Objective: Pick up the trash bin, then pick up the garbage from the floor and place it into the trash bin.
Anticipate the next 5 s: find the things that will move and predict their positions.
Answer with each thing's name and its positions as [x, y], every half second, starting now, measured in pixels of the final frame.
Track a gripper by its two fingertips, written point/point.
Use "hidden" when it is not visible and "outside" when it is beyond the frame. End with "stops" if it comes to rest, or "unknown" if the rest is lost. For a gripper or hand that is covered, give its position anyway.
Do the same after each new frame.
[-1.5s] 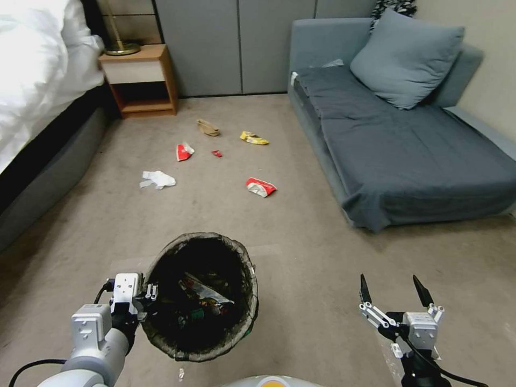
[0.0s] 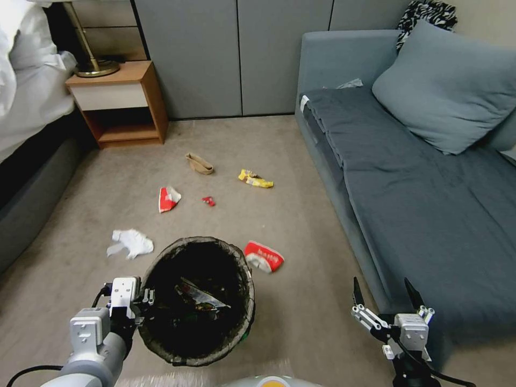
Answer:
black lined trash bin: [197, 302] [195, 302] [194, 302] [189, 304] [181, 308] [175, 309] [171, 310] stops
crushed red paper cup: [264, 257] [264, 273] [264, 288] [264, 294] [264, 294] [264, 294] [264, 294] [264, 294] [264, 294] [262, 294] [266, 272]
yellow snack wrapper: [256, 179] [256, 188] [256, 196] stops
small red candy wrapper: [209, 201] [207, 211] [205, 222] [204, 226] stops
robot's left gripper: [152, 277]/[152, 277] [151, 276]/[152, 276] [150, 277]/[151, 277] [145, 280]/[145, 280] [134, 286]/[135, 286] [129, 287]/[129, 287] [125, 287]/[125, 287] [125, 288]/[125, 287] stops
robot's right gripper: [405, 280]/[356, 280] [400, 274]/[352, 274] [392, 274]/[346, 275] [359, 269]/[319, 278] [316, 275]/[284, 292] [286, 275]/[258, 293] [273, 282]/[248, 299] [271, 286]/[248, 303] [268, 293]/[251, 306] [265, 298]/[261, 301] [272, 273]/[270, 274]

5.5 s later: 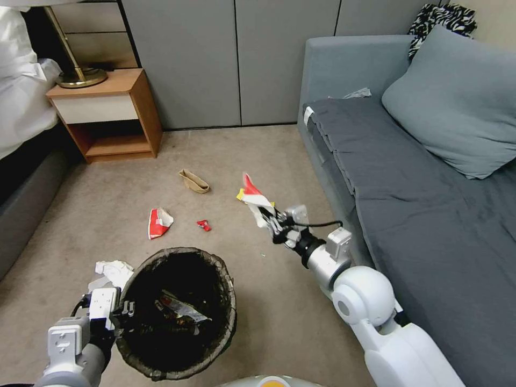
crushed red paper cup: [256, 200] [193, 206] [153, 261] [165, 320] [180, 315] [182, 309] [182, 306] [179, 306] [178, 305] [179, 305] [180, 311]
yellow snack wrapper: [256, 200] [256, 200] [256, 200] [256, 200] [256, 200] [256, 200] [256, 200] [256, 200] [255, 210] [254, 231] [253, 255]
small red candy wrapper: [204, 226] [204, 226] [204, 226] [204, 226] [204, 226] [204, 226] [204, 226] [204, 226] [200, 238] hidden hidden
robot's right gripper: [264, 208]/[262, 208] [202, 212]/[200, 214] [157, 271]/[154, 273] [163, 278]/[144, 297] [192, 264]/[153, 300] [257, 215]/[217, 244] [329, 200]/[286, 212] [344, 222]/[303, 231] [350, 229]/[309, 236] [347, 231]/[307, 239] [344, 233]/[304, 241]

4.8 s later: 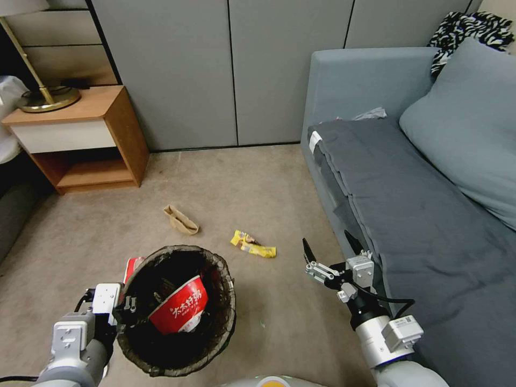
black lined trash bin: [177, 310] [177, 309] [173, 311] [160, 309] [161, 309] [163, 309] [163, 309] [164, 309] [165, 308] [169, 306] [174, 306]
crushed red paper cup: [180, 306] [181, 318] [179, 322] [169, 319] [170, 320] [171, 320] [172, 320] [173, 319] [174, 319] [177, 316] [182, 316]
yellow snack wrapper: [253, 245] [253, 271] [253, 271] [253, 271] [253, 271] [253, 271] [253, 271] [251, 268] [256, 254] [268, 227] [260, 183]
robot's left gripper: [132, 284]/[133, 284] [132, 283]/[133, 283] [128, 287]/[128, 287] [113, 286]/[113, 286] [114, 286]/[114, 286] [115, 286]/[115, 286] [116, 287]/[117, 287] [116, 287]/[117, 287] [118, 286]/[118, 286] [122, 283]/[123, 283] [129, 281]/[130, 281]
robot's right gripper: [345, 233]/[305, 241] [337, 235]/[297, 244] [306, 244]/[273, 258] [283, 256]/[258, 274] [270, 260]/[247, 276] [269, 264]/[247, 280] [272, 271]/[250, 285] [267, 272]/[252, 282] [262, 276]/[259, 278] [267, 247]/[266, 247] [253, 205]/[253, 205]

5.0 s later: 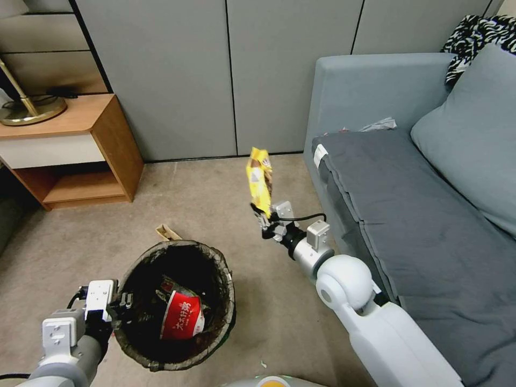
black lined trash bin: [174, 306] [175, 306] [175, 307] [175, 307] [175, 306] [175, 305] [175, 305] [176, 305] [178, 301] [181, 294] [181, 292]
crushed red paper cup: [182, 316] [182, 316] [182, 318] [182, 318] [182, 317] [184, 311] [184, 311] [184, 311] [187, 307] [189, 300] [189, 297]
yellow snack wrapper: [260, 183] [191, 208] [162, 248] [157, 267] [172, 304] [181, 331] [182, 331] [183, 330] [185, 327] [187, 319] [187, 316]
robot's left gripper: [129, 281]/[130, 281] [130, 281]/[131, 281] [130, 283]/[130, 283] [130, 283]/[130, 283] [130, 282]/[130, 282] [130, 280]/[130, 280] [129, 280]/[130, 280] [131, 280]/[132, 280] [131, 278]/[132, 278] [137, 268]/[137, 268] [136, 266]/[136, 266]
robot's right gripper: [253, 205]/[253, 205] [190, 236]/[190, 237] [157, 285]/[156, 285] [158, 290]/[143, 305] [174, 272]/[135, 311] [193, 253]/[152, 294] [260, 203]/[222, 228] [347, 190]/[305, 202] [370, 227]/[326, 234] [375, 233]/[333, 239] [374, 239]/[331, 244]

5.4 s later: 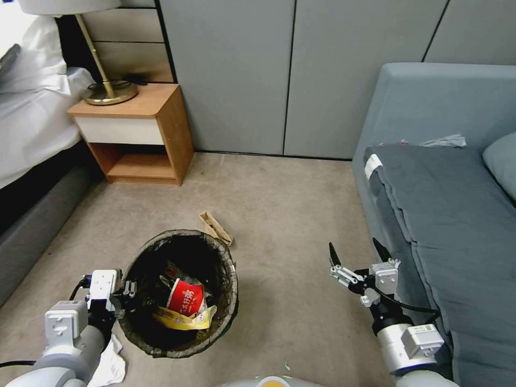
black lined trash bin: [178, 293] [178, 297] [179, 297] [180, 296] [179, 298] [177, 302] [174, 306] stops
crushed red paper cup: [186, 299] [186, 302] [187, 302] [188, 302] [187, 303] [184, 307] [182, 311] stops
yellow snack wrapper: [185, 318] [185, 321] [186, 321] [187, 320] [186, 321] [183, 326] [181, 330] stops
robot's left gripper: [134, 268]/[134, 268] [134, 272]/[134, 272] [135, 272]/[136, 272] [135, 271]/[136, 271] [135, 271]/[135, 271] [132, 276]/[132, 276] [128, 280]/[129, 280] stops
robot's right gripper: [373, 240]/[331, 245] [375, 241]/[333, 245] [375, 241]/[332, 245] [371, 243]/[328, 248] [342, 257]/[305, 265] [302, 279]/[271, 292] [286, 283]/[259, 297] [284, 286]/[258, 297] [285, 280]/[260, 289] [286, 285]/[262, 293] [280, 287]/[269, 292]

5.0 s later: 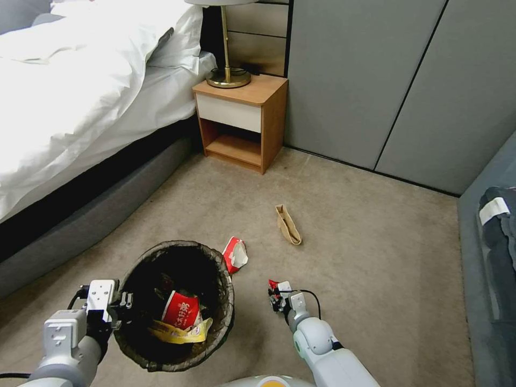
black lined trash bin: [174, 306] [175, 305] [176, 305] [181, 305] [181, 307] [180, 309] [180, 310] [180, 310] [181, 308] [182, 304] [184, 301]
crushed red paper cup: [182, 312] [183, 310] [184, 310] [189, 310] [188, 314] [187, 315] [187, 316] [188, 316] [189, 313] [191, 310] [193, 307]
yellow snack wrapper: [181, 331] [182, 330] [183, 330] [187, 330] [186, 333] [185, 335] [185, 336] [185, 336] [187, 333] [189, 330] [191, 327]
small red candy wrapper: [276, 289] [276, 290] [283, 261] [272, 231] [205, 263] [178, 277] hidden hidden hidden hidden hidden
robot's left gripper: [130, 280]/[130, 280] [131, 279]/[131, 279] [131, 278]/[132, 278] [137, 278]/[137, 278] [137, 280]/[137, 280] [136, 282]/[137, 282] [136, 283]/[136, 283] [136, 283]/[137, 283] [137, 281]/[138, 281] [139, 280]/[139, 280] [140, 275]/[140, 275]
robot's right gripper: [280, 287]/[269, 292] [276, 290]/[276, 290] [283, 269]/[283, 269] [272, 232]/[272, 232] [207, 261]/[207, 261] [174, 282]/[174, 282] [176, 278]/[156, 296] [200, 263]/[161, 300] [241, 225]/[199, 262] [321, 190]/[275, 211] [394, 202]/[342, 208]

